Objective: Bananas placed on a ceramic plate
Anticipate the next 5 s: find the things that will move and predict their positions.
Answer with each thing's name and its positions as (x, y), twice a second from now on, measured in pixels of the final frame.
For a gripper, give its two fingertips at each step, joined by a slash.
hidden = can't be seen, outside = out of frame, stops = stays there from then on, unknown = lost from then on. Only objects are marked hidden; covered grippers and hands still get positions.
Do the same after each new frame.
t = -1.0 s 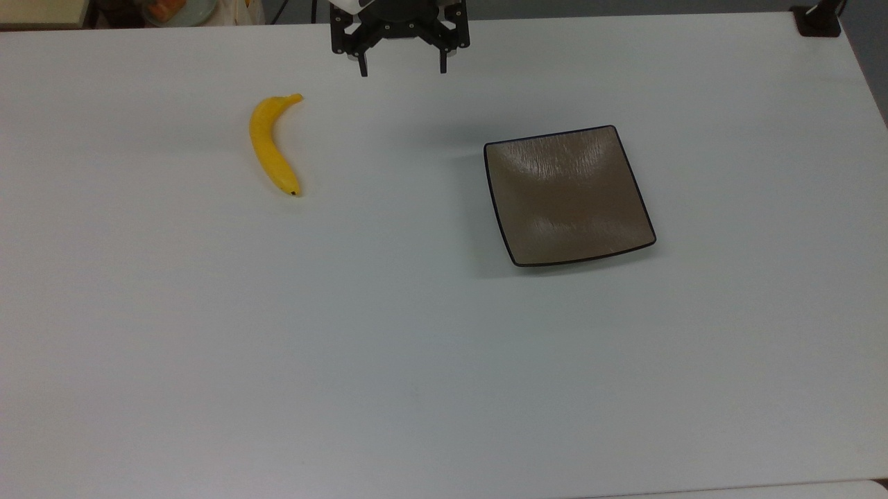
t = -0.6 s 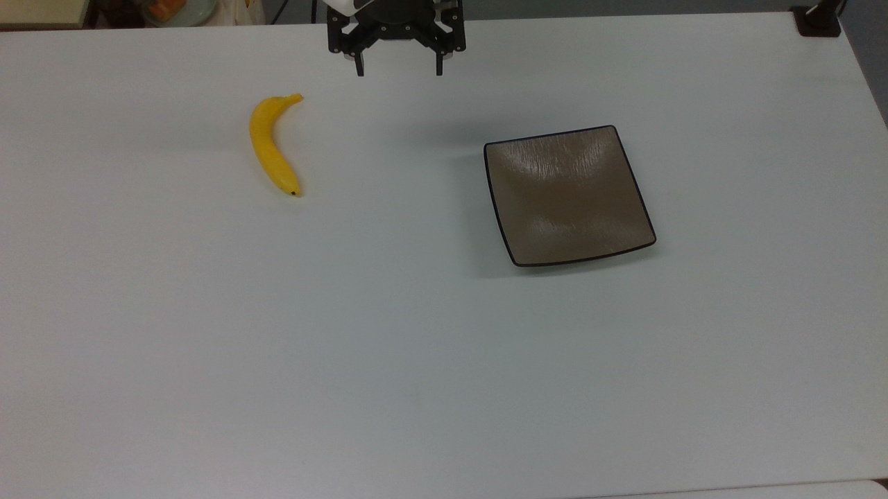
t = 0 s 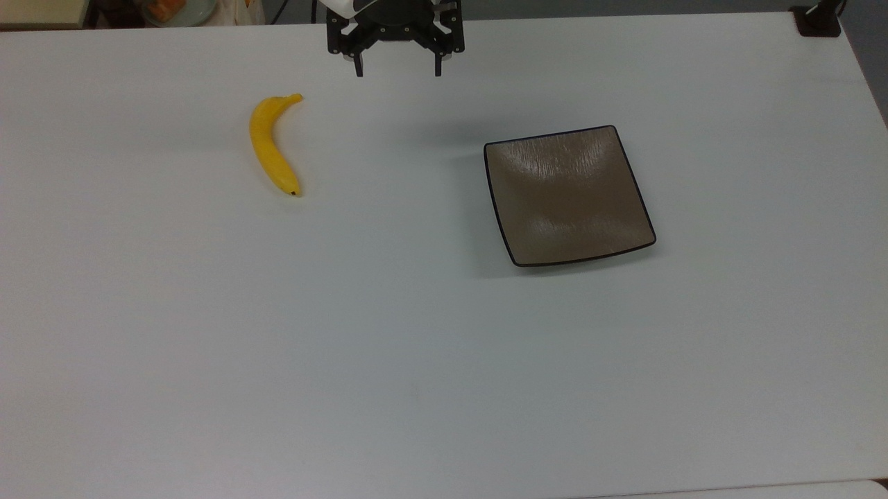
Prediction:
yellow banana: (272, 141) (272, 141) (272, 141) (272, 141) (272, 141) (283, 144) (276, 147) (299, 140) (386, 127) (503, 138) (563, 189)
gripper: (365, 72)/(436, 69) (304, 84)/(376, 87) (231, 98)/(299, 100) (237, 116)/(299, 115) (249, 139)/(304, 136) (270, 144)/(289, 142) (263, 149)/(282, 148) (284, 150)/(304, 148) (365, 141)/(387, 137) (487, 144)/(508, 140) (548, 181)/(587, 174)

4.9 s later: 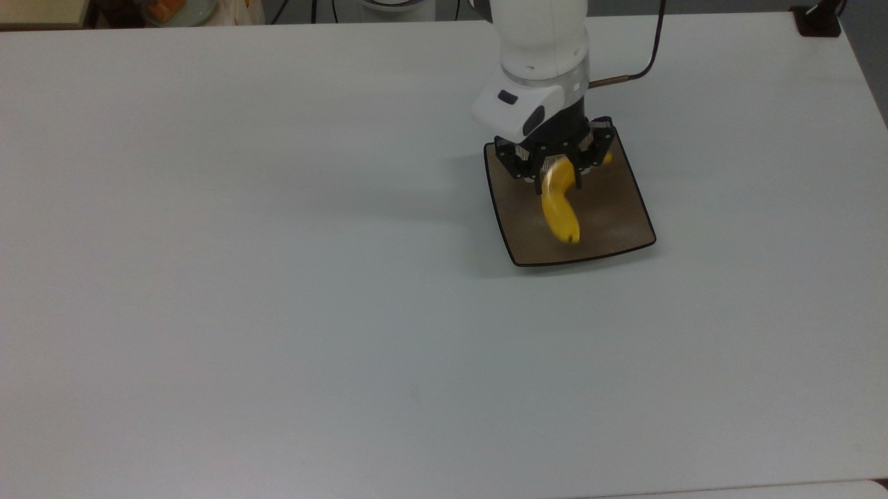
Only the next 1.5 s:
yellow banana: (565, 189) (552, 195) (545, 198) (545, 198)
gripper: (547, 180)/(579, 174) (529, 179)/(596, 168) (455, 109)/(521, 95) (366, 57)/(439, 52)

